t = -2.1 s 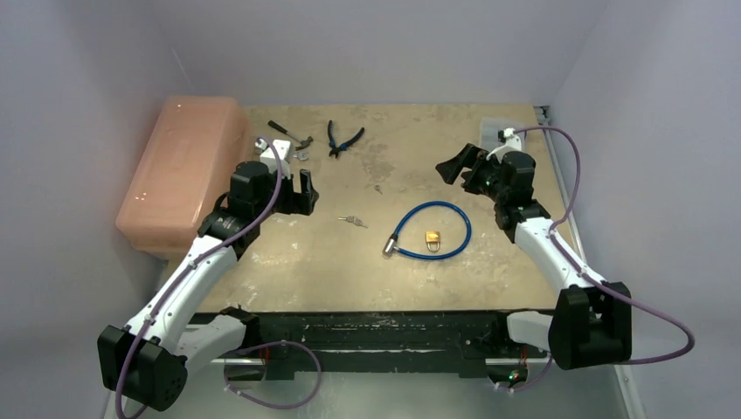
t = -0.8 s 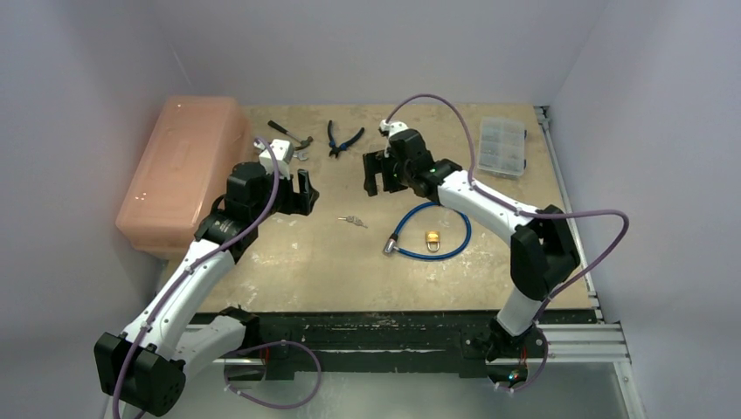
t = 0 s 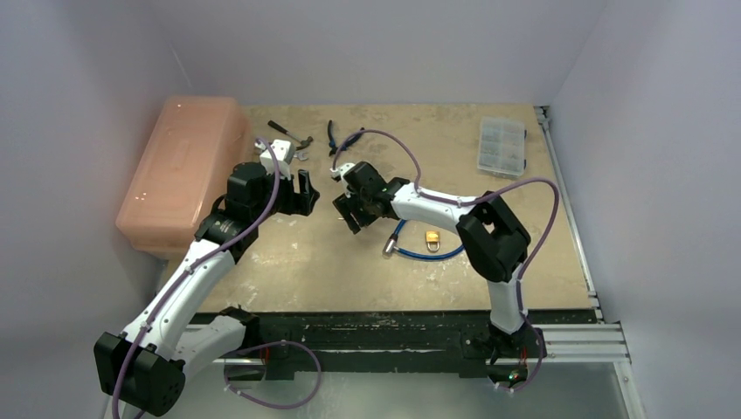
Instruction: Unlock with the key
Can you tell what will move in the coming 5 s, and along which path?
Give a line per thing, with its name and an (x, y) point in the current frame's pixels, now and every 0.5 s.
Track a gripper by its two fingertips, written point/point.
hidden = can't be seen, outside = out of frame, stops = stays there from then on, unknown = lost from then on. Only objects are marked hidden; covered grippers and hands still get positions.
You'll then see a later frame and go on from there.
small silver keys: hidden hidden hidden hidden hidden hidden hidden hidden hidden (360, 230) (372, 250)
robot's left gripper: (293, 189)/(316, 194) (294, 189)/(316, 194) (294, 190)/(316, 194) (295, 190)/(316, 194) (296, 190)/(316, 194) (296, 189)/(315, 193) (296, 189)/(315, 193) (296, 189)/(315, 193) (299, 190)/(318, 194) (318, 195)/(333, 204) (354, 224)/(359, 242)
robot's right gripper: (351, 226)/(367, 214) (353, 229)/(367, 218) (356, 223)/(359, 221) (356, 221)/(356, 221) (350, 218)/(358, 211) (349, 229)/(365, 218) (351, 222)/(358, 218) (352, 216)/(352, 216) (358, 217)/(358, 217) (356, 215)/(356, 215) (374, 245)/(374, 245)

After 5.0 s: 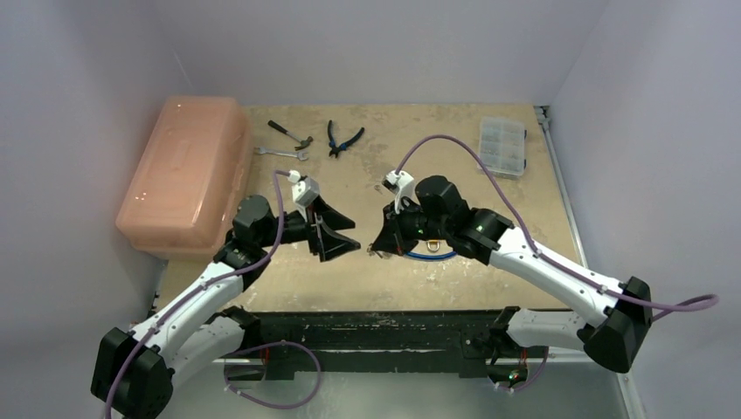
robot's left gripper: (354, 225)/(359, 243) (369, 244)/(369, 260) (370, 250)/(369, 265) (371, 253)/(371, 263) (373, 258)/(373, 264) (373, 261)/(373, 262) (373, 259)/(373, 260) (371, 253)/(371, 254) (366, 236)/(366, 238) stops
robot's right gripper: (374, 245)/(374, 245) (377, 257)/(377, 257) (375, 256)/(375, 256) (374, 258)/(374, 258) (373, 259)/(373, 259) (373, 259)/(373, 259) (372, 259)/(374, 256) (377, 239)/(394, 226) (377, 254)/(390, 238) (371, 256)/(378, 243) (372, 249)/(375, 244)

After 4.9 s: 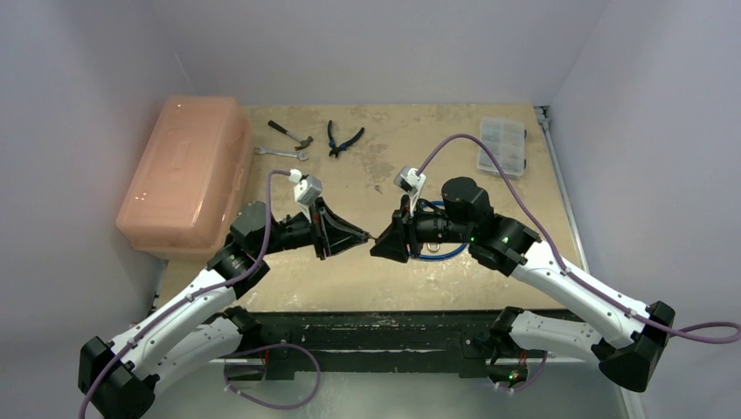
small silver keys: (372, 238) (372, 240) (371, 242) (371, 245) (371, 251) (374, 263) (375, 262) (376, 263) (376, 264) (371, 256) (360, 243)
robot's left gripper: (366, 235)/(366, 236) (366, 236)/(366, 238) (366, 238)/(366, 240) (366, 239)/(366, 240) (361, 233)/(368, 252) (364, 240)/(367, 256) (371, 247)/(371, 256) (373, 252)/(373, 258) (375, 255)/(375, 256) (373, 252)/(373, 253) (358, 237)/(359, 237)
robot's right gripper: (371, 251)/(376, 243) (372, 250)/(376, 243) (373, 248)/(377, 241) (374, 245)/(375, 245) (380, 248)/(380, 248) (385, 264)/(385, 264) (384, 263)/(384, 263) (382, 262)/(382, 262) (382, 262)/(382, 262) (380, 253)/(389, 241) (398, 217)/(427, 215)

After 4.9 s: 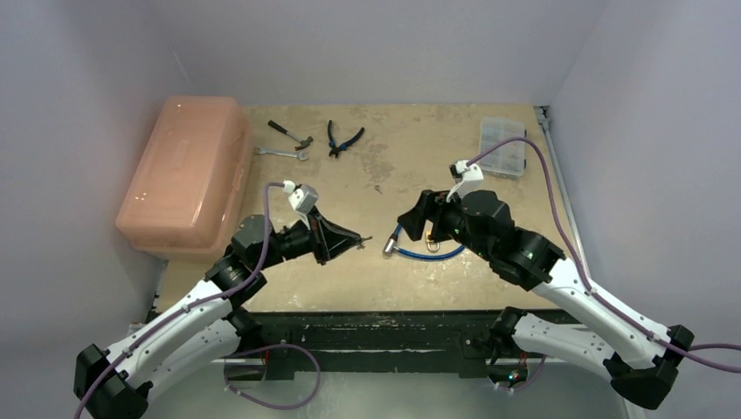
small silver keys: (362, 242) (354, 250) (356, 257) (360, 261) (361, 263) (362, 264) (362, 263) (360, 260) (359, 254) (367, 256) (384, 268)
blue cable lock: (430, 230) (430, 230) (430, 230) (430, 230) (430, 230) (429, 230) (428, 227) (425, 219) (439, 219) (448, 243) (450, 257)
robot's left gripper: (360, 237)/(360, 237) (343, 247)/(344, 247) (356, 257)/(356, 257) (355, 254)/(355, 254) (355, 258)/(356, 259) (356, 260)/(356, 260) (357, 260)/(357, 260) (355, 255)/(356, 255) (353, 249)/(353, 250) (362, 252)/(362, 252) (382, 265)/(382, 265)
robot's right gripper: (399, 217)/(425, 214) (386, 222)/(418, 228) (382, 228)/(412, 238) (380, 234)/(407, 242) (379, 237)/(400, 242) (380, 236)/(398, 240) (388, 238)/(390, 238) (390, 225)/(396, 227) (406, 207)/(412, 211) (420, 218)/(425, 224) (426, 228)/(429, 234)

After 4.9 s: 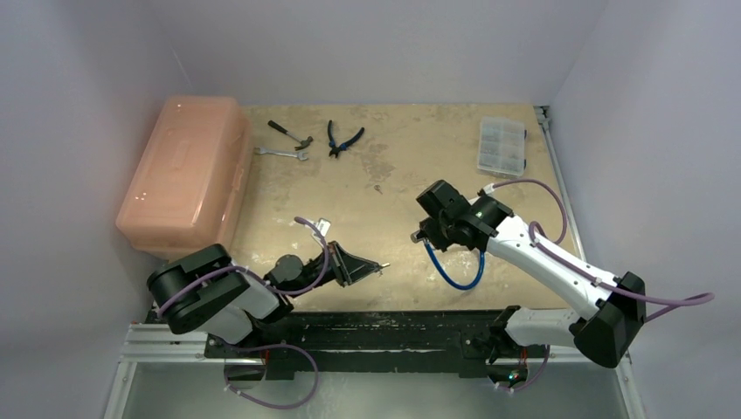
small silver keys: (382, 269) (396, 262) (401, 254) (403, 252) (405, 249) (405, 249) (405, 248) (402, 247) (402, 247) (400, 247) (392, 244)
robot's left gripper: (378, 265)/(378, 266) (391, 258)/(391, 259) (396, 251)/(396, 251) (397, 248)/(398, 248) (399, 245)/(399, 245) (399, 245)/(399, 245) (399, 243)/(399, 244) (395, 243)/(395, 243) (396, 244)/(396, 244) (396, 243)/(396, 243) (385, 243)/(386, 243)

